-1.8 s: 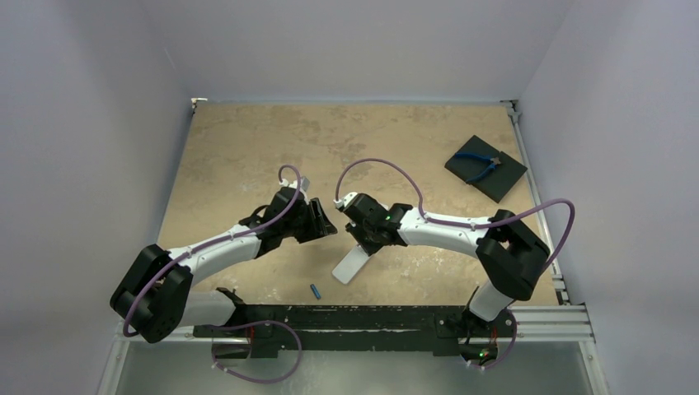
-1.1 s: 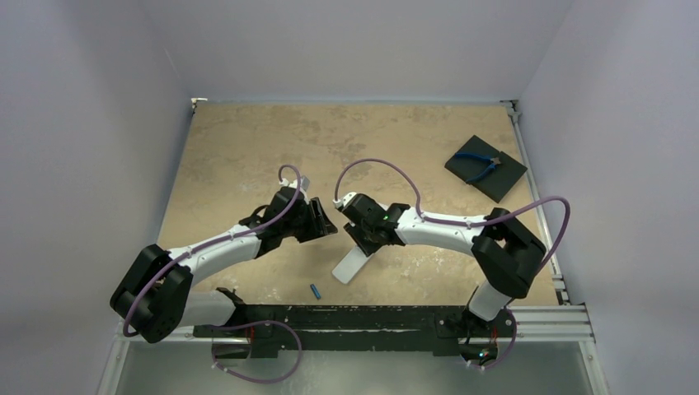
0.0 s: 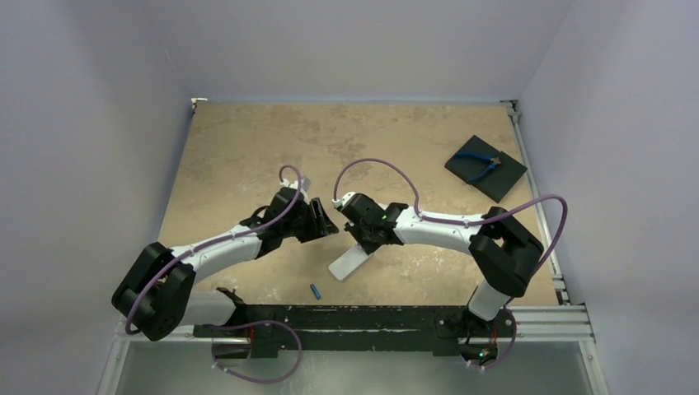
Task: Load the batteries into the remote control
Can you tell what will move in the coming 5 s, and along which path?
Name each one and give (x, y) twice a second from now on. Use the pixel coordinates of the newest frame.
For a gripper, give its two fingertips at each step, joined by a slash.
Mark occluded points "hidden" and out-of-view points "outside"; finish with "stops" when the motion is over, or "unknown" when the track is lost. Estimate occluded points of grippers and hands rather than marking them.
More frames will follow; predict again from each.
robot's left gripper: (325, 233)/(337, 229) (326, 237)/(337, 233) (326, 237)/(337, 233) (326, 242)/(337, 238) (333, 249)/(343, 246) (341, 259)/(351, 256) (346, 265)/(357, 263) (346, 266)/(356, 264) (334, 257)/(346, 256) (329, 254)/(342, 253) (331, 249)/(344, 247)

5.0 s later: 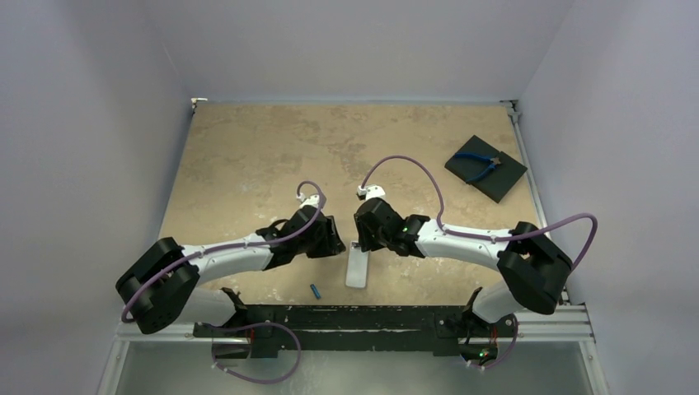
robot's left gripper: (331, 249)/(344, 247) (335, 247)/(348, 246) (338, 246)/(351, 244) (342, 246)/(353, 244) (345, 246)/(354, 245) (348, 244)/(357, 243) (350, 243)/(359, 242) (353, 243)/(361, 242) (353, 243)/(362, 242) (347, 241)/(357, 241) (332, 240)/(344, 240)

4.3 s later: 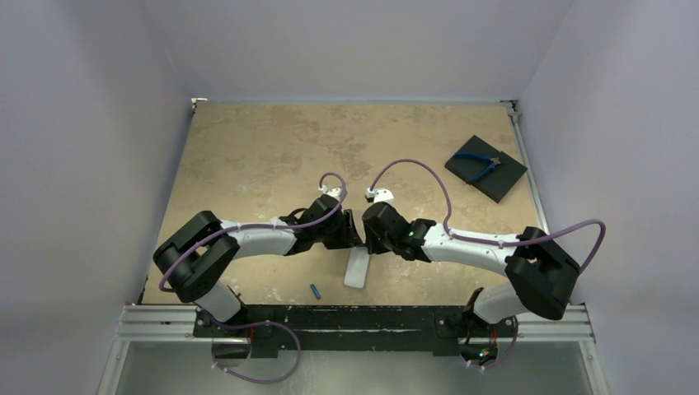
robot's left gripper: (351, 243)/(361, 242) (340, 238)/(351, 238) (321, 239)/(333, 239) (316, 243)/(328, 243) (315, 244)/(328, 244) (315, 244)/(328, 244) (315, 244)/(328, 244) (315, 244)/(328, 245) (316, 244)/(328, 244) (320, 244)/(332, 245) (333, 241)/(345, 242)

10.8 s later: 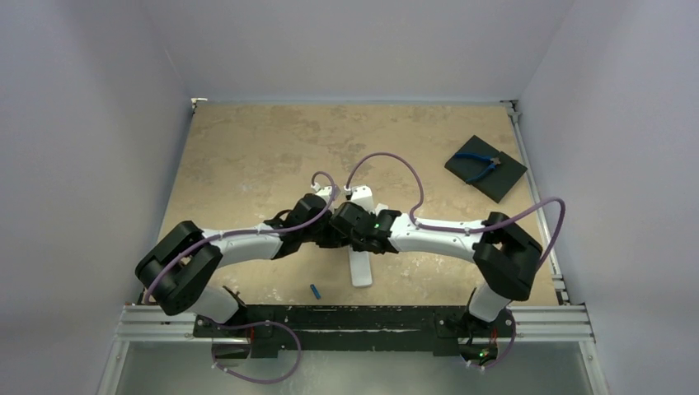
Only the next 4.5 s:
robot's left gripper: (348, 241)/(352, 241) (341, 242)/(346, 242) (326, 247)/(338, 247) (316, 248)/(329, 248) (312, 249)/(326, 249) (316, 250)/(329, 250) stops
robot's right gripper: (359, 240)/(365, 238) (371, 248)/(378, 247) (368, 272)/(374, 270) (347, 278)/(353, 276) (337, 271)/(347, 267) (355, 260)/(370, 256) (369, 256)/(384, 254) (368, 255)/(381, 253) (369, 258)/(379, 256) (372, 257)/(373, 256)

